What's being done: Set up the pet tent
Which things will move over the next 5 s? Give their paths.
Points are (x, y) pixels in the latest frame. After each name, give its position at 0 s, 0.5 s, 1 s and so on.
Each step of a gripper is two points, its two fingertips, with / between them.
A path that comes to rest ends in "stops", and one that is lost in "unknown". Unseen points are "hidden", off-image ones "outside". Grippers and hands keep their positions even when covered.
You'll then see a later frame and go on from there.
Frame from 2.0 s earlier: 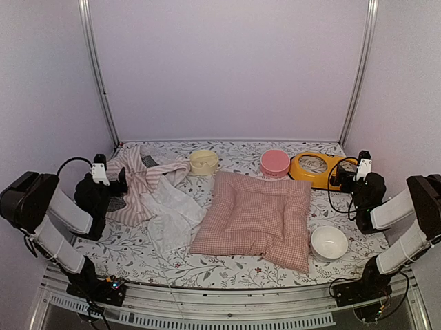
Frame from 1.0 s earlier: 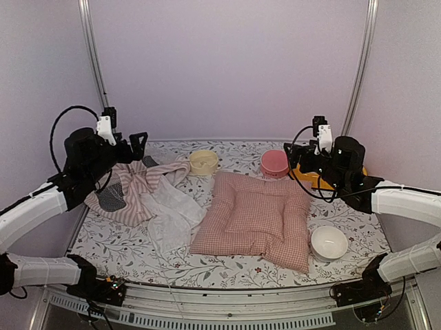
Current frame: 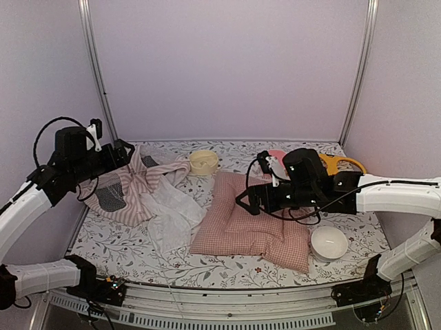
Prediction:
pink striped pet tent: (146, 191) (146, 191) (146, 191) (146, 191) (145, 191) (145, 189) (144, 185) (144, 181) (144, 177) (143, 174) (142, 173)
robot's left gripper: (112, 157)/(133, 148) (117, 185)/(131, 175) (118, 202)/(132, 190) (137, 228)/(148, 220) (157, 250)/(165, 246) (172, 232)/(172, 231) (179, 211)/(179, 211) (179, 203)/(179, 202) (177, 200)/(177, 199) (176, 196)/(176, 196) (176, 196)/(176, 196)
robot's right gripper: (236, 202)/(259, 196) (228, 246)/(246, 234) (219, 262)/(234, 249) (190, 289)/(204, 276) (195, 275)/(210, 263) (199, 279)/(212, 266) (218, 297)/(226, 287) (238, 313)/(241, 306) (242, 320)/(242, 315) (244, 321)/(244, 318) (249, 322)/(249, 319)

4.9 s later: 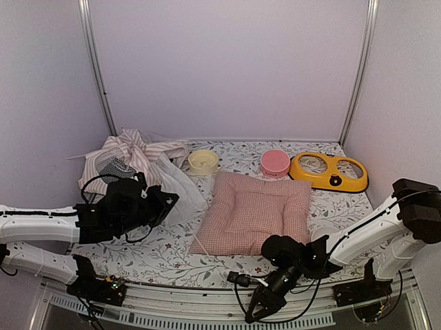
pink striped pet tent: (142, 173) (142, 173) (143, 175) (144, 178) (145, 181) (145, 181) (145, 181) (145, 181) (145, 180) (148, 173) (151, 167)
robot's left gripper: (176, 196)/(176, 196) (176, 196)/(176, 196) (167, 202)/(175, 193) (141, 206)/(151, 198) (143, 232)/(153, 226) (147, 230)/(156, 223) (127, 194)/(137, 182) (100, 143)/(113, 130) (116, 157)/(131, 147) (129, 156)/(129, 155) (124, 132)/(124, 131)
robot's right gripper: (248, 323)/(248, 320) (249, 318)/(249, 317) (249, 317)/(249, 317) (248, 313)/(248, 313) (247, 312)/(247, 312) (246, 311)/(246, 311) (249, 311)/(249, 311) (252, 310)/(252, 310) (253, 308)/(253, 308) (251, 254)/(253, 252) (241, 201)/(258, 195)

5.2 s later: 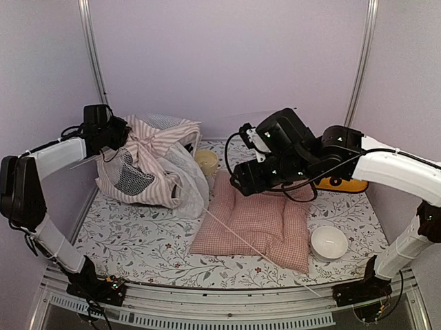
pink striped pet tent: (153, 164) (178, 163) (184, 164) (172, 168) (183, 182) (200, 199) (205, 204) stops
robot's left gripper: (129, 129)/(129, 128) (148, 126)/(148, 125) (146, 135)/(146, 134) (131, 136)/(131, 135) (182, 162)/(183, 161) (166, 179)/(177, 158) (116, 164)/(125, 149) (122, 182)/(128, 169) (122, 183)/(128, 169) (129, 186)/(134, 172) (141, 169)/(145, 158)
robot's right gripper: (231, 182)/(254, 174) (246, 116)/(274, 113) (240, 193)/(263, 183) (250, 178)/(273, 172) (231, 174)/(254, 170) (210, 177)/(232, 170) (174, 175)/(190, 167) (158, 177)/(168, 168) (169, 184)/(172, 181) (170, 178)/(174, 175) (166, 175)/(174, 169)

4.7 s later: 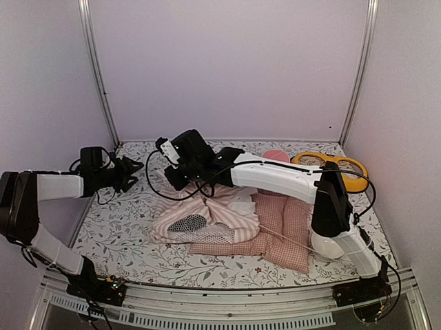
robot's left gripper: (137, 178)/(142, 165) (147, 161)/(149, 155) (151, 158)/(151, 158) (148, 149)/(148, 149) (144, 142)/(144, 142) (143, 142)/(143, 141) (143, 142)/(143, 142) (142, 140)/(142, 140) (127, 146)/(131, 134) (136, 170)/(139, 159) (154, 169)/(156, 157)
robot's right gripper: (167, 176)/(174, 170) (167, 177)/(175, 171) (170, 180)/(177, 173) (164, 182)/(170, 175) (167, 179)/(172, 174) (164, 162)/(172, 155) (166, 176)/(172, 169) (173, 171)/(173, 171) stops

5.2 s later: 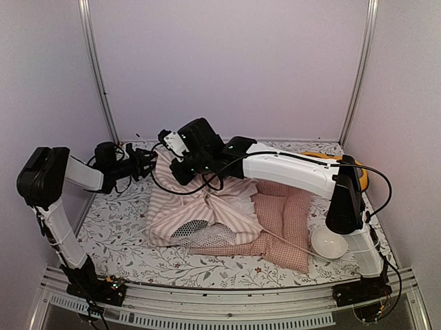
robot's left gripper: (156, 163)/(157, 153) (159, 154)/(159, 154) (149, 147)/(149, 146) (146, 146)/(146, 146) (144, 144)/(144, 144) (145, 140)/(145, 140) (142, 151)/(143, 145) (139, 148)/(142, 141) (143, 161)/(147, 151) (147, 159)/(150, 150) (152, 155)/(152, 153)
robot's right gripper: (172, 169)/(172, 169) (174, 168)/(174, 168) (180, 169)/(180, 169) stops

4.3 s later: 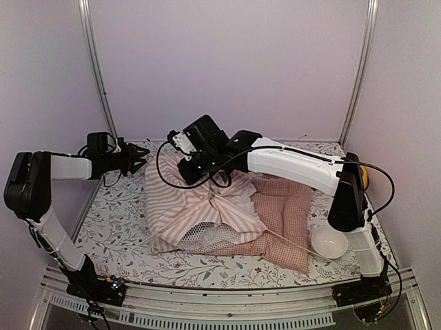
robot's left gripper: (146, 160)/(148, 151) (150, 155)/(152, 151) (153, 151)/(153, 150) (150, 143)/(150, 143) (149, 140)/(149, 140) (147, 139)/(147, 139) (147, 137)/(147, 137) (147, 137)/(147, 137) (145, 137)/(145, 137) (149, 141)/(149, 141) (149, 139)/(149, 139)

